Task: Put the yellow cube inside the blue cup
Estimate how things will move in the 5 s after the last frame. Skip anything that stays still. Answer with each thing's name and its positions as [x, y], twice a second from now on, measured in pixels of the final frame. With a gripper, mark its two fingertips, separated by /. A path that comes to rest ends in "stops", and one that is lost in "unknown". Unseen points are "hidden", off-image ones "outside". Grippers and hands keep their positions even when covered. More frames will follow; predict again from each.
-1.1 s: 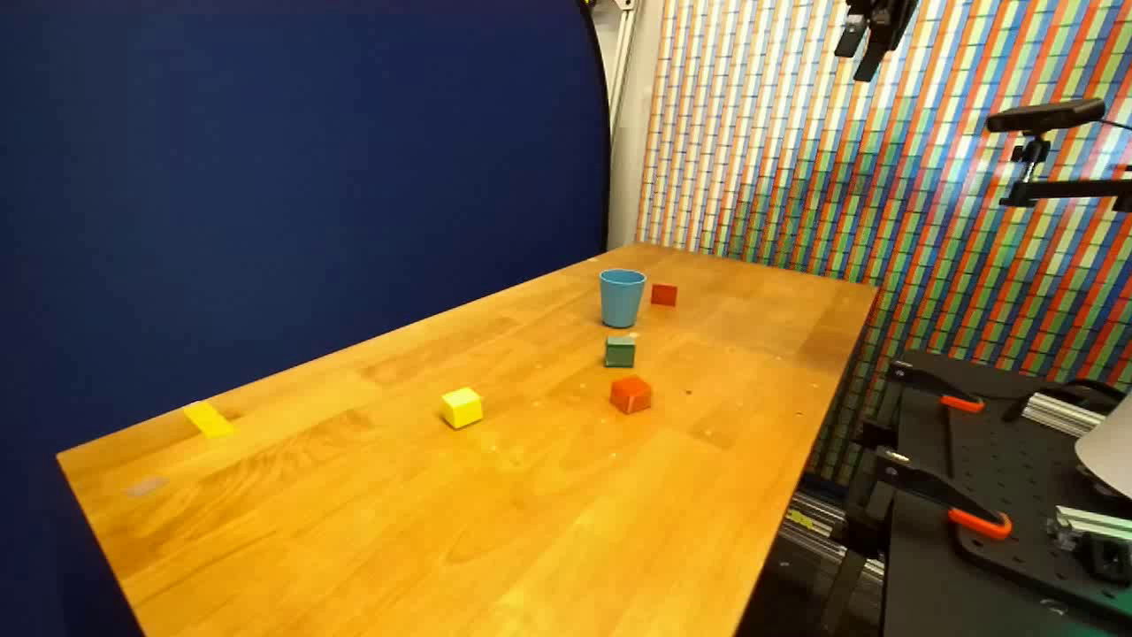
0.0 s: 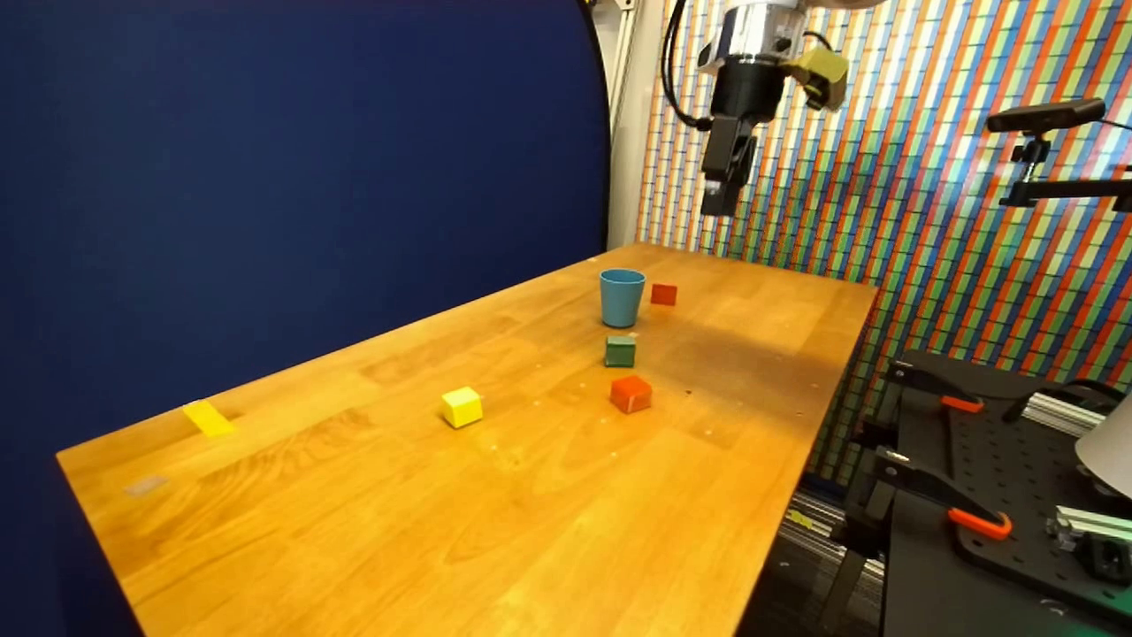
yellow cube: [462, 407] [462, 407] [462, 407] [462, 407] [462, 407] [462, 407] [471, 401] [485, 392] stops
gripper: [725, 217]/[711, 218] [628, 329]/[619, 341] [546, 399]/[539, 422] [501, 405]/[497, 433] [456, 406]/[453, 439] [445, 398]/[440, 432] [449, 401]/[446, 421] [461, 395]/[461, 397] [479, 377]/[478, 380] [512, 332]/[505, 348] [551, 328]/[541, 350]

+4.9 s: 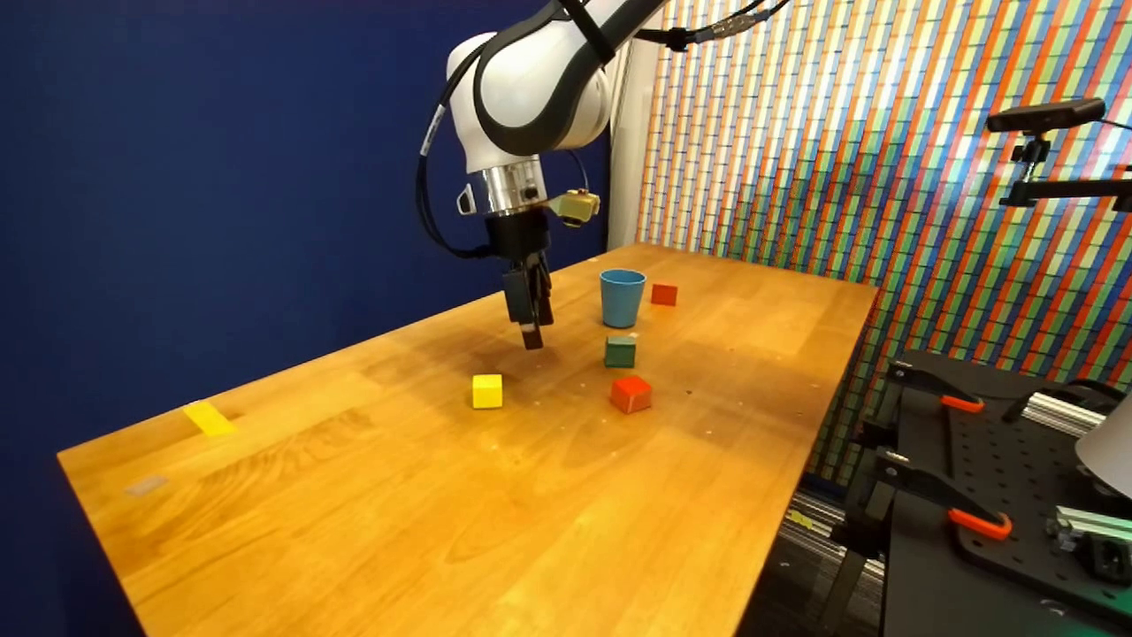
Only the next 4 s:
yellow cube: [486, 391] [486, 391] [486, 391] [486, 391] [489, 376] [516, 311] [576, 222] [633, 227] [626, 241]
gripper: [547, 324]/[537, 347] [559, 353]/[550, 373] [510, 371]/[501, 398] [493, 387]/[487, 423] [492, 387]/[491, 406] [516, 314]/[513, 325] [581, 220]/[574, 228] [645, 233]/[637, 240] [642, 252]/[633, 259]

